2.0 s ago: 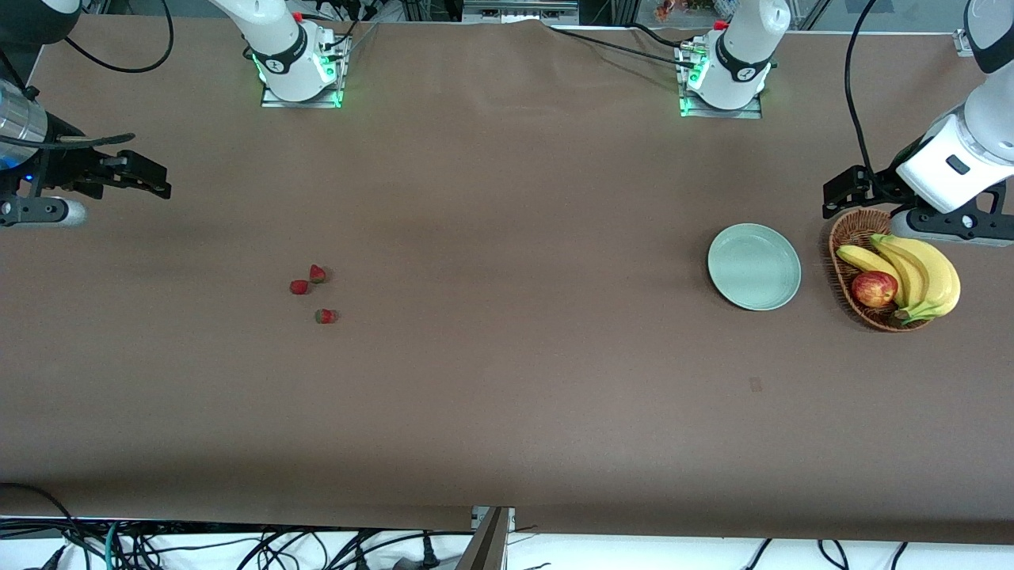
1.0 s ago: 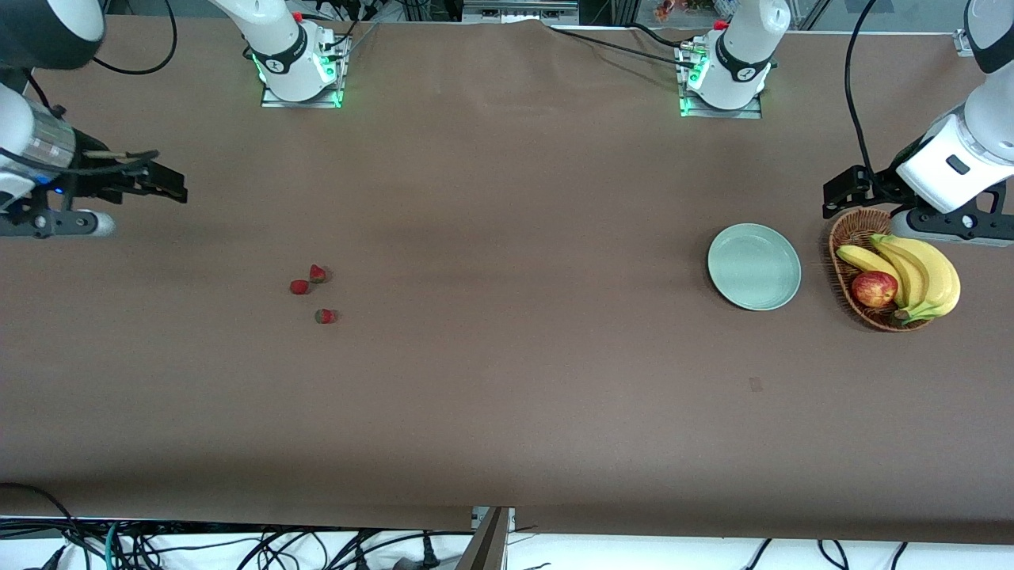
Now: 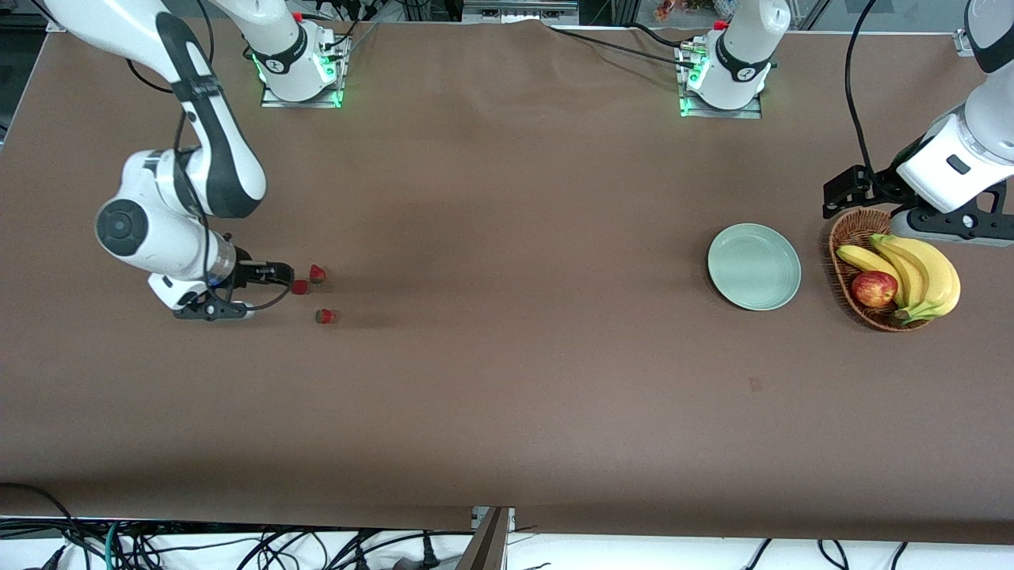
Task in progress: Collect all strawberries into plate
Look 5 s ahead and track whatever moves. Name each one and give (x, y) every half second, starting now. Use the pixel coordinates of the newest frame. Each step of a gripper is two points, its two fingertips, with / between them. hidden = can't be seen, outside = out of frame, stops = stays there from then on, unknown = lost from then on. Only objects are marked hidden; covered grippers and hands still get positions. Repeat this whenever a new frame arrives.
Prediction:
red strawberry: (299, 287) hidden hidden hidden hidden hidden hidden hidden hidden (567, 306) (564, 304)
robot's left gripper: (826, 212)/(889, 218) (826, 212)/(889, 218) (826, 212)/(889, 218) (826, 212)/(889, 218) (826, 212)/(889, 218) (826, 212)/(889, 218) (826, 212)/(889, 218) (826, 212)/(888, 218) (800, 230)/(858, 236) (766, 259)/(818, 265) (733, 269)/(782, 277)
robot's right gripper: (244, 282)/(286, 282) (262, 295)/(301, 295) (277, 295)/(309, 295) (280, 293)/(307, 293) (286, 290)/(302, 291) (284, 280)/(298, 281) (394, 267)/(409, 272) (546, 273)/(559, 280) (587, 276)/(598, 282) (581, 278)/(605, 293) (508, 291)/(538, 307)

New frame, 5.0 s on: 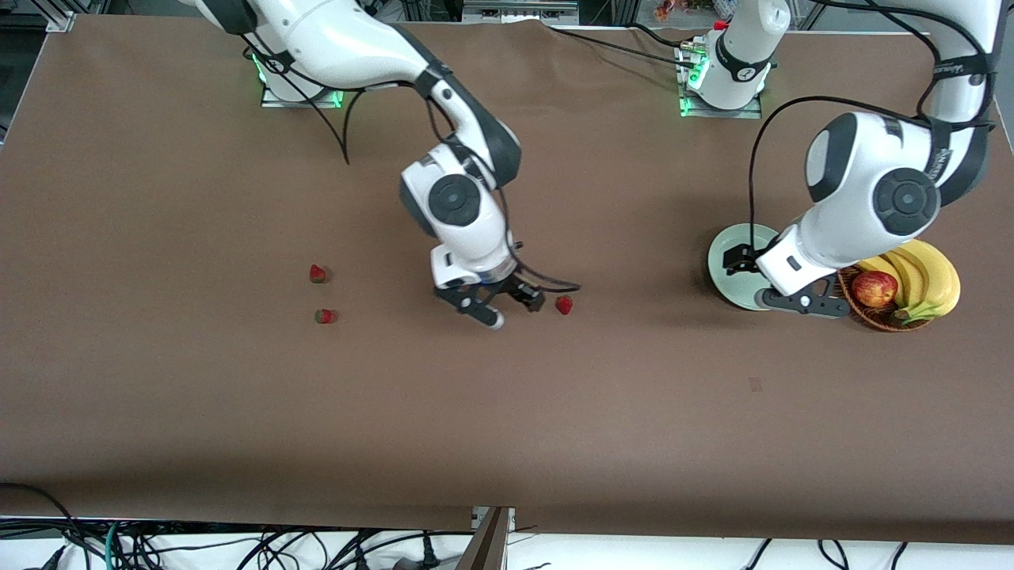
robot's left gripper: (730, 270)/(779, 278) (613, 291)/(660, 291) (550, 316)/(593, 313) (547, 318)/(587, 314) (551, 308)/(586, 303) (562, 303)/(576, 301) (617, 292)/(632, 290) (732, 265)/(747, 264) (755, 267)/(769, 268) (752, 268)/(773, 270) (763, 259)/(807, 263)
robot's right gripper: (500, 291)/(531, 308) (378, 304)/(414, 312) (327, 309)/(362, 313) (308, 314)/(342, 315) (308, 317)/(337, 318) (313, 318)/(332, 318) (313, 317)/(332, 318) (322, 315)/(337, 315) (425, 286)/(438, 291) (565, 275)/(575, 282) (589, 265)/(605, 276)

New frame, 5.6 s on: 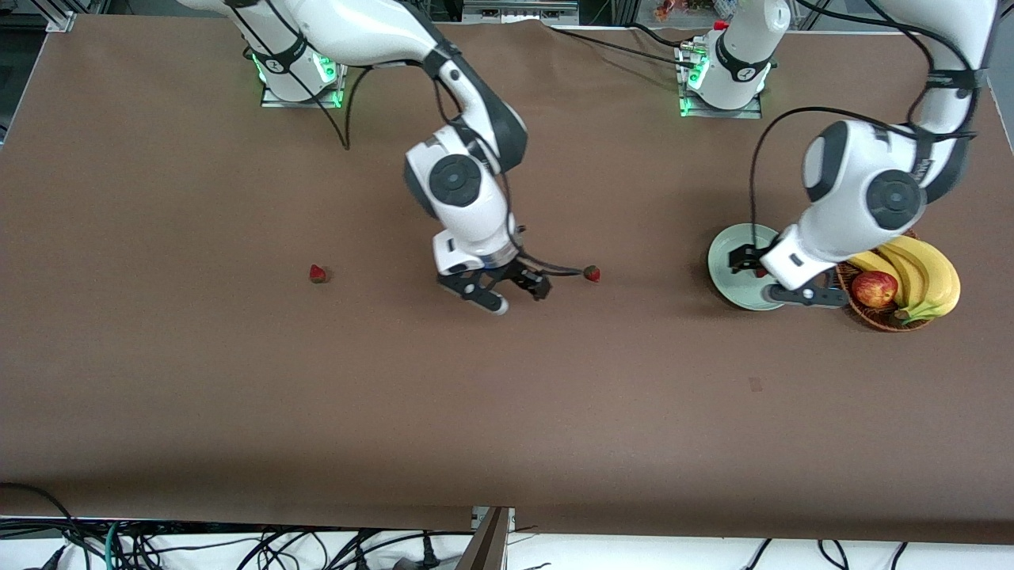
red strawberry: (591, 274) hidden hidden hidden hidden hidden hidden hidden hidden (741, 272) hidden
red strawberry: (318, 274) (318, 274) (318, 274) hidden hidden hidden hidden hidden hidden (621, 314) (631, 314)
robot's left gripper: (733, 269)/(779, 273) (613, 268)/(656, 265) (579, 276)/(618, 268) (572, 274)/(609, 265) (583, 274)/(596, 270) (617, 271)/(631, 267) (724, 269)/(738, 268) (751, 280)/(765, 280) (743, 280)/(777, 282) (758, 282)/(803, 285) (687, 287)/(733, 285)
robot's right gripper: (500, 279)/(535, 296) (340, 290)/(381, 292) (286, 277)/(324, 276) (296, 275)/(329, 275) (302, 278)/(330, 279) (313, 280)/(327, 280) (395, 270)/(408, 273) (521, 270)/(531, 277) (586, 274)/(596, 282) (578, 280)/(597, 298) (518, 287)/(544, 306)

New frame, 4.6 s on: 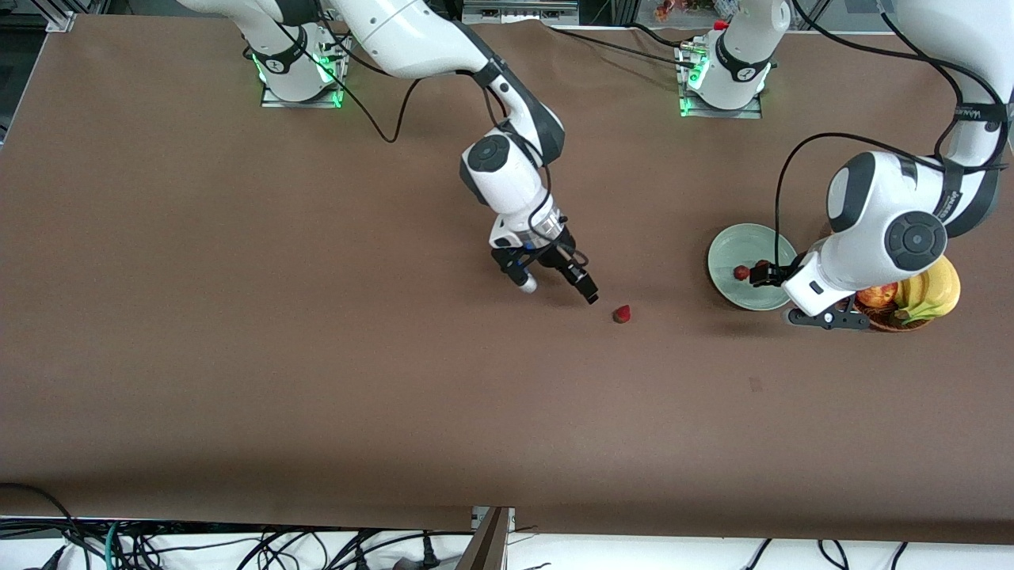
red strawberry: (621, 314) (632, 314) hidden hidden hidden hidden hidden hidden hidden (754, 296) (748, 295)
robot's left gripper: (756, 282)/(802, 285) (670, 287)/(715, 285) (614, 297)/(655, 296) (610, 312)/(650, 310) (616, 317)/(644, 315) (626, 316)/(639, 314) (686, 292)/(701, 291) (754, 276)/(769, 276) (748, 280)/(774, 281) (768, 285)/(815, 287) (786, 270)/(841, 275)
robot's right gripper: (572, 282)/(591, 301) (506, 286)/(534, 305) (415, 267)/(452, 279) (298, 218)/(340, 223) (229, 171)/(275, 173) (142, 168)/(200, 168) (101, 159)/(165, 161) (87, 155)/(153, 158) (78, 157)/(144, 161) stops

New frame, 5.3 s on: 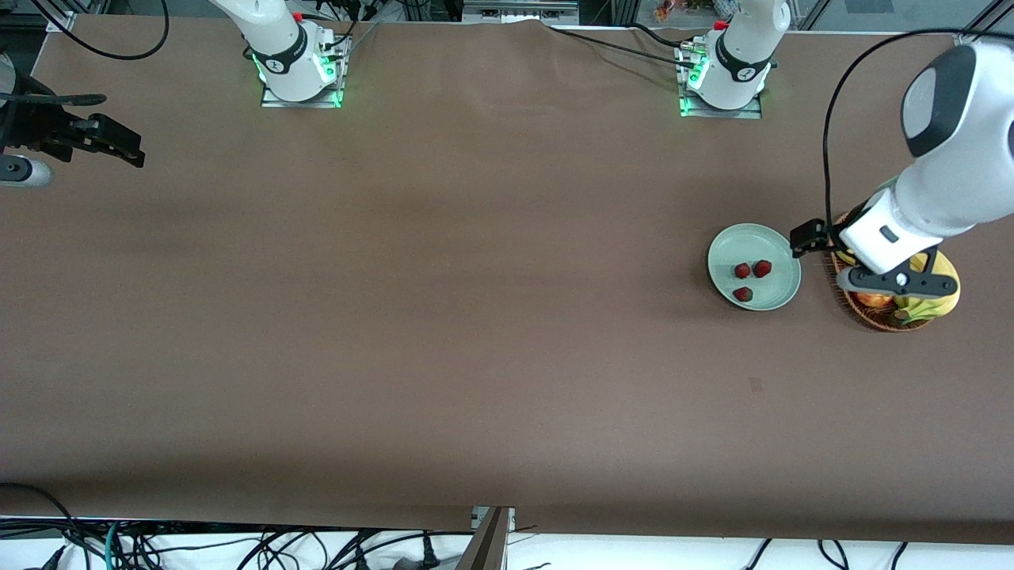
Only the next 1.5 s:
robot's left gripper: (796, 252)/(854, 258) (808, 220)/(870, 225) (820, 198)/(881, 203) (819, 196)/(881, 201)
robot's right gripper: (74, 157)/(140, 162) (80, 176)/(145, 180) (90, 192)/(155, 195) (90, 192)/(155, 196)

